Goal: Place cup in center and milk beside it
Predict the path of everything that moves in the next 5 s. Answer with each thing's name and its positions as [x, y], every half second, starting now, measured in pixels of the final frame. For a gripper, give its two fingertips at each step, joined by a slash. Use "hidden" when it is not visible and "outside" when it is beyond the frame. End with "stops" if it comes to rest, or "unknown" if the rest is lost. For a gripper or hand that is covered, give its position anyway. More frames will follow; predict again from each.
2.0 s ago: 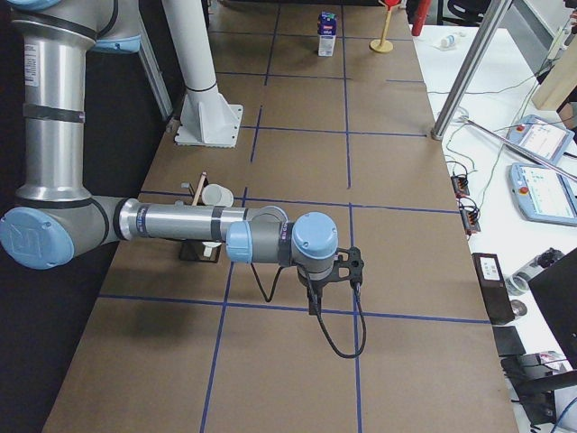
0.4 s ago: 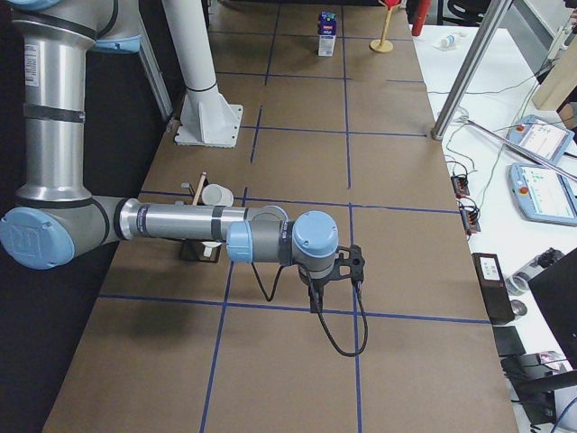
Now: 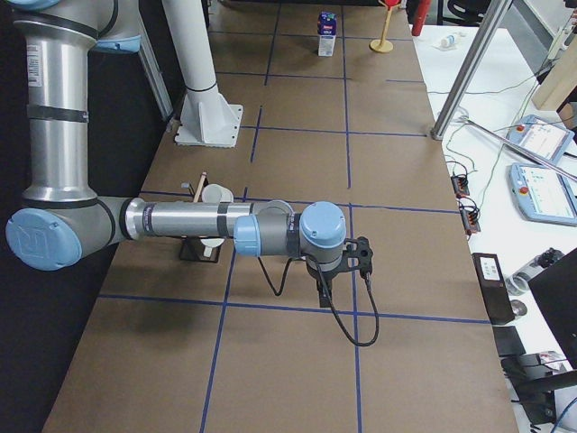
white cup with dark handle: hidden hidden [308, 244] [308, 244] [308, 244] [309, 243] [311, 242] [320, 210] [334, 161] [332, 147] [330, 134]
robot's right gripper: [322, 266]/[325, 299] [330, 251]/[330, 283] [330, 231]/[326, 259] [323, 229]/[320, 255] [316, 235]/[313, 260] [312, 239]/[310, 262] [312, 246]/[312, 251] [319, 220]/[319, 222] [332, 163]/[332, 164] [329, 135]/[328, 136] [326, 130]/[325, 131]

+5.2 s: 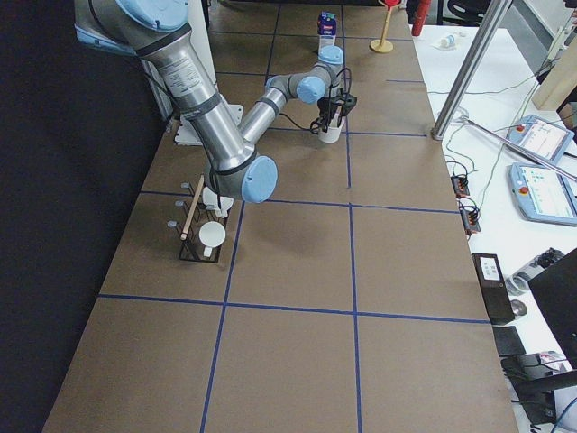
robot's left gripper: outside outside outside outside outside outside [330, 2]/[330, 9] [329, 9]/[329, 16] [330, 15]/[330, 23] [329, 18]/[329, 26] [328, 20]/[328, 23]
robot's right gripper: [325, 130]/[324, 131] [324, 128]/[323, 129] [322, 129]/[321, 130] [325, 124]/[318, 134] [333, 116]/[324, 131] [342, 114]/[337, 132] [351, 125]/[349, 145] [354, 135]/[353, 157] [355, 145]/[355, 168] stops

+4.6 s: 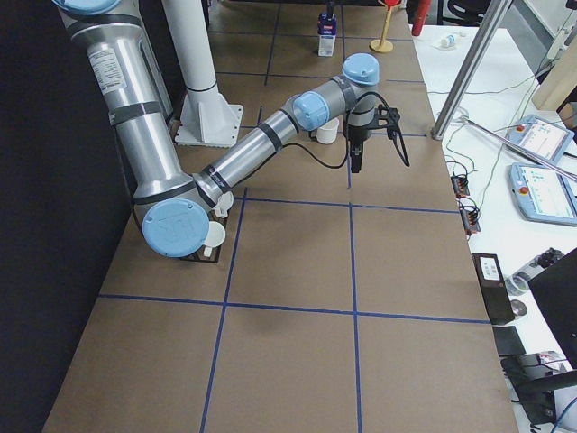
blue and white milk carton: [326, 34] [328, 38] [330, 41] [332, 49] [335, 79] [333, 96] [328, 101] stops
robot's left gripper: [329, 19]/[328, 26] [328, 18]/[328, 21] [335, 9]/[335, 12] [334, 33]/[335, 36] [338, 69]/[340, 74] [335, 81]/[337, 86] [329, 86]/[331, 91] [327, 84]/[330, 92] [325, 77]/[329, 87] [324, 51]/[326, 61] [333, 14]/[331, 23]
robot's right gripper: [355, 149]/[355, 172] [356, 146]/[356, 170] [352, 150]/[352, 174] [345, 166]/[347, 192] [332, 191]/[336, 219] [331, 196]/[335, 225] [332, 196]/[335, 224] [332, 196]/[335, 225] [332, 199]/[335, 227] [331, 214]/[334, 242] [315, 245]/[317, 275]

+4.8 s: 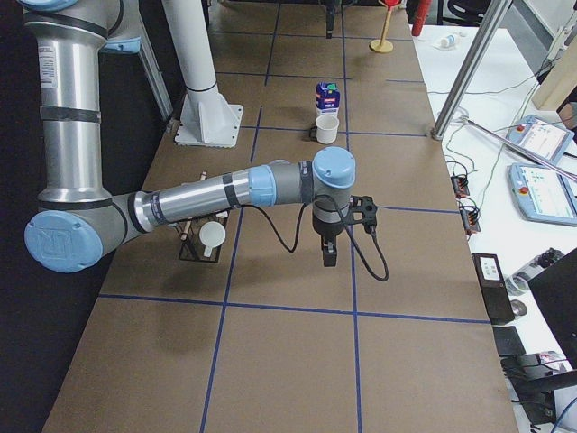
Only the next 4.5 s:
robot's left gripper: [329, 31]/[328, 41] outside/[331, 8] outside outside outside outside stops
robot's right gripper: [325, 232]/[328, 261] [306, 251]/[307, 282] [307, 264]/[309, 296] [312, 266]/[313, 298] stops

